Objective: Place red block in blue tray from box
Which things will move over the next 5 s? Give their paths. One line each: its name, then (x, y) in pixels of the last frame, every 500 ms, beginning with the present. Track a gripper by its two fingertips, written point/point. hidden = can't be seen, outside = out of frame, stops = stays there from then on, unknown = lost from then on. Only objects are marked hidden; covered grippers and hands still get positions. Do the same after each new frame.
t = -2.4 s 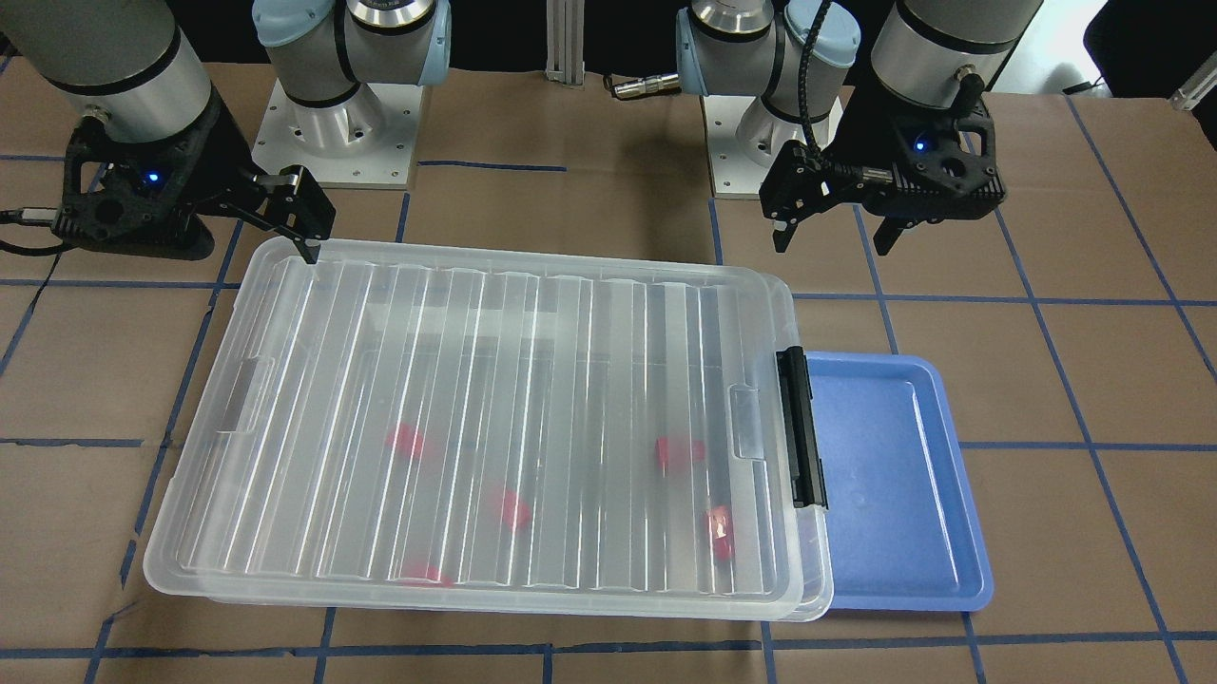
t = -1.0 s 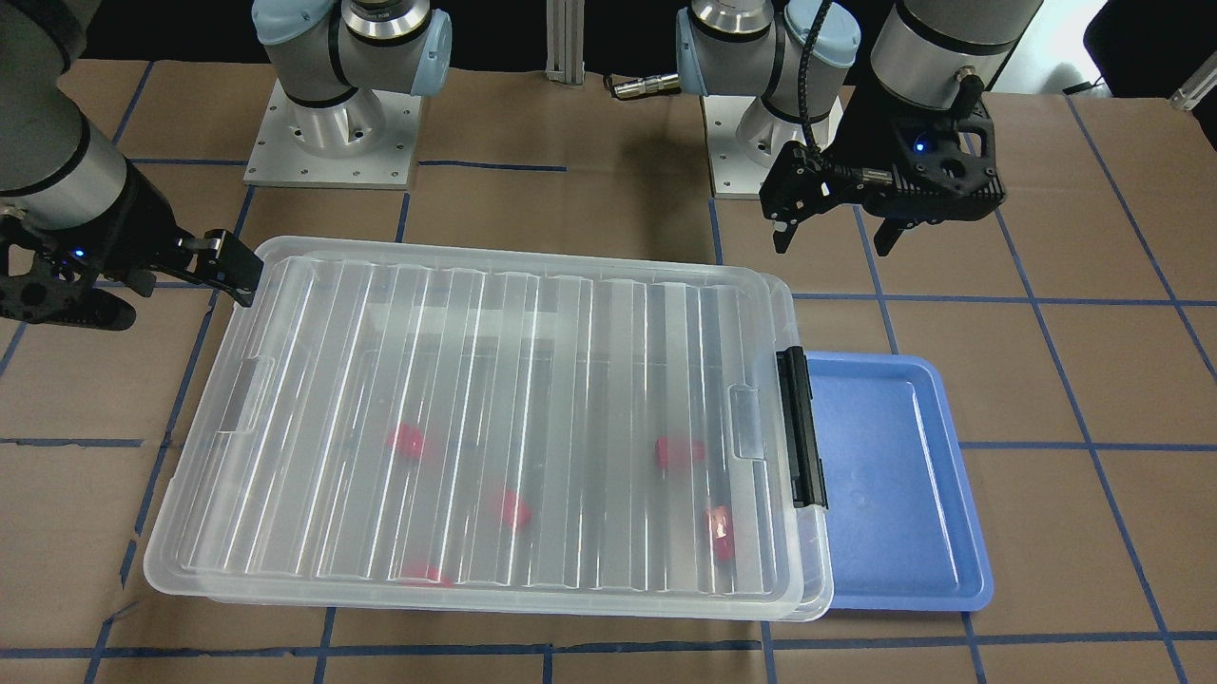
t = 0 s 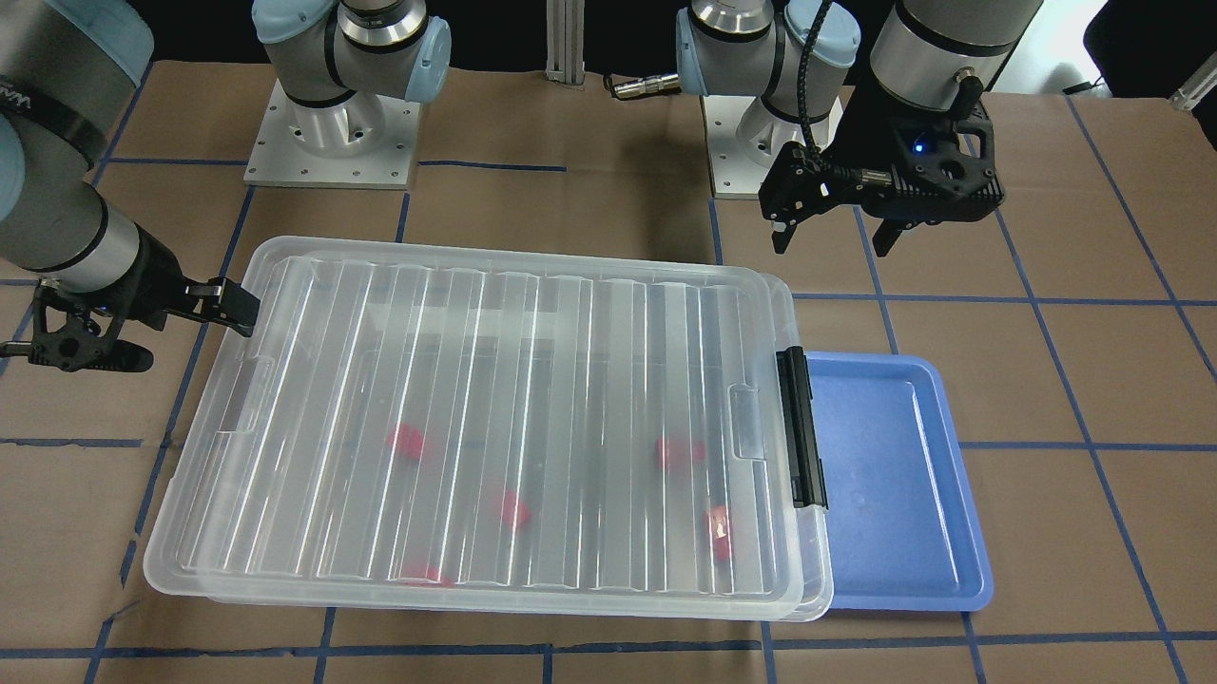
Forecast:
clear ribbed plastic lid: (498, 424) (459, 422) (420, 420) (370, 416) (320, 412) (281, 408) stops
robot's left gripper: (872, 251)/(780, 248) (871, 251)/(779, 248) (873, 259)/(781, 246) (862, 282)/(777, 240) (843, 305)/(791, 236) (839, 343)/(823, 267) (807, 376)/(795, 299) (725, 437)/(726, 363) (701, 487)/(703, 419) (694, 500)/(696, 434) (692, 493)/(693, 430)
robot's right gripper: (248, 327)/(168, 321) (248, 328)/(167, 324) (179, 329)/(94, 325) (105, 318)/(17, 311) (47, 303)/outside (6, 294)/outside (33, 251)/outside (197, 244)/(100, 221) (291, 248)/(196, 227) (300, 248)/(206, 228) (301, 248)/(206, 228)

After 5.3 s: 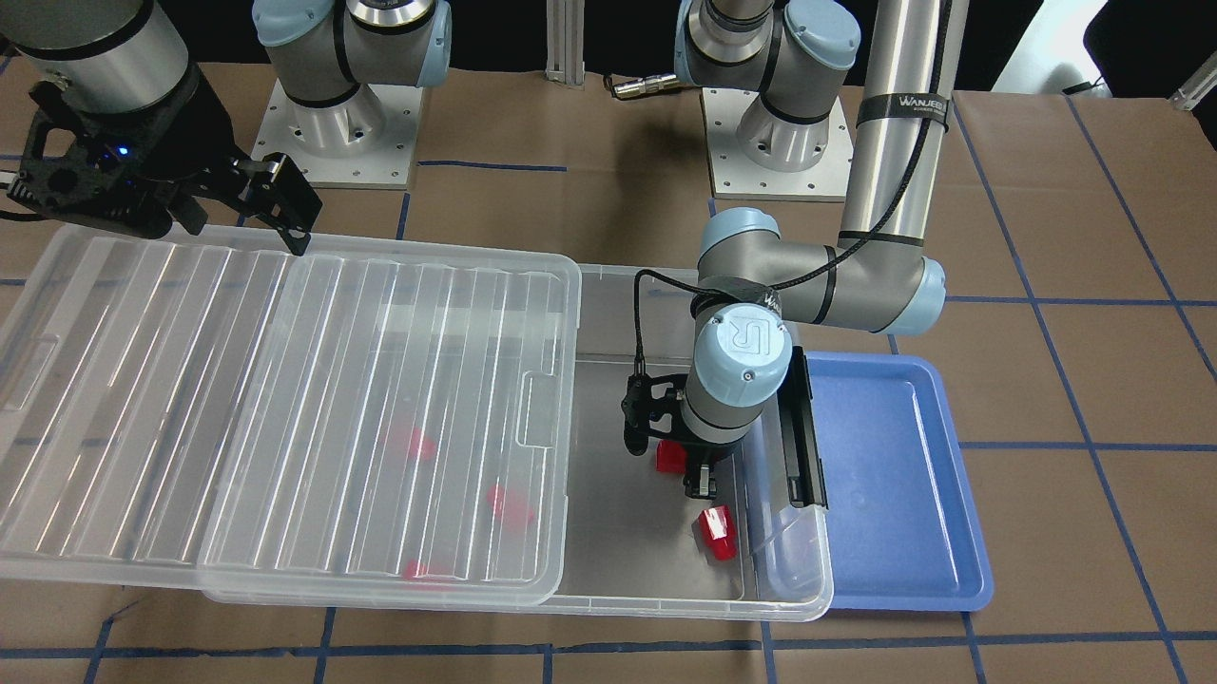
clear ribbed plastic lid: (281, 408) (281, 408) (281, 408) (281, 408) (281, 408) (281, 408) (281, 408) (300, 410) (334, 412) (368, 415) (386, 416)
red block: (679, 456) (699, 434) (720, 411) (831, 398) (912, 396) (893, 427) (874, 458) (865, 473) stops
robot's left gripper: (692, 484)/(692, 443) (703, 474)/(703, 449) (738, 433)/(737, 405) (860, 399)/(856, 370) (934, 419)/(930, 392) (895, 460)/(892, 436) (881, 485)/(878, 462) (890, 502)/(884, 446) (917, 450)/(908, 384) (895, 361)/(882, 291) (849, 328)/(803, 259)
robot's right gripper: (301, 249)/(207, 229) (300, 249)/(206, 229) (290, 251)/(194, 232) (158, 260)/(59, 245) outside outside outside (29, 332)/outside (79, 323)/(2, 314) (123, 320)/(46, 311) (151, 324)/(74, 313)

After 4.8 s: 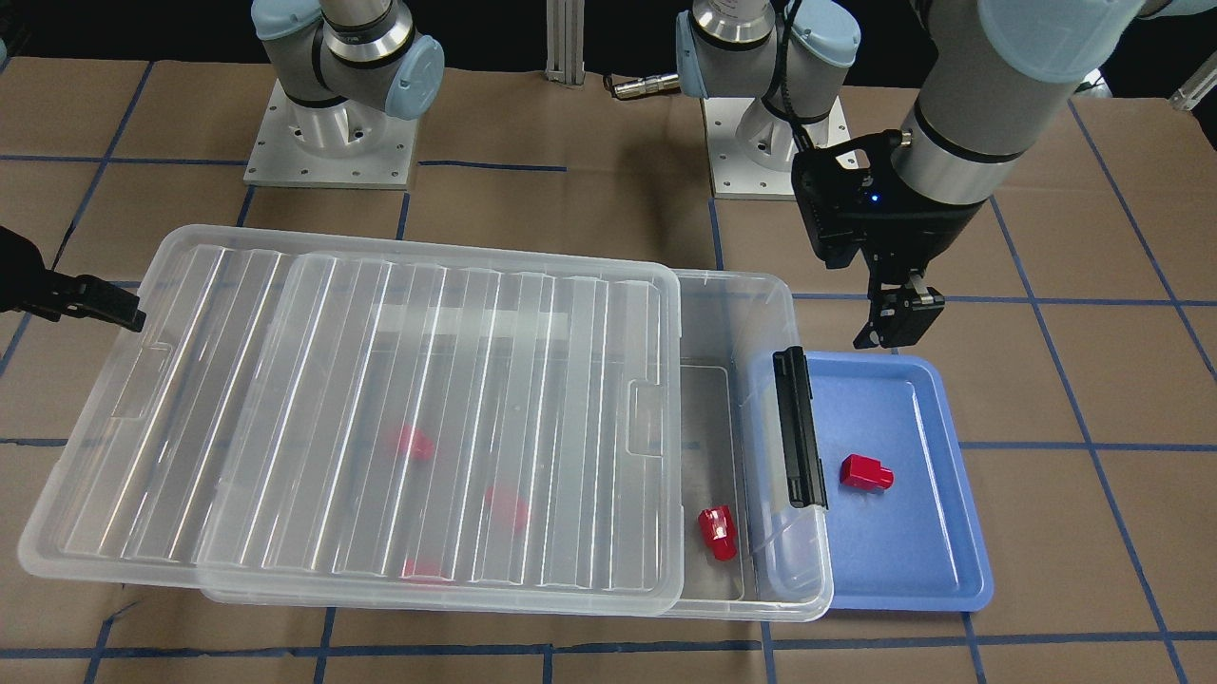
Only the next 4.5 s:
clear ribbed plastic lid: (386, 416) (386, 416) (407, 417) (440, 419) (471, 420) (497, 422) stops
robot's left gripper: (863, 343)/(836, 271) (853, 312)/(785, 251) (862, 292)/(772, 261) (865, 276)/(771, 266) stops
robot's right gripper: (140, 322)/(63, 312) (158, 325)/(81, 315) (192, 331)/(118, 325) (233, 333)/(164, 331) (287, 334)/(217, 335) (298, 335)/(227, 337) (230, 322)/(144, 320) (260, 267)/(164, 255) (308, 232)/(213, 217) (307, 225)/(211, 209)

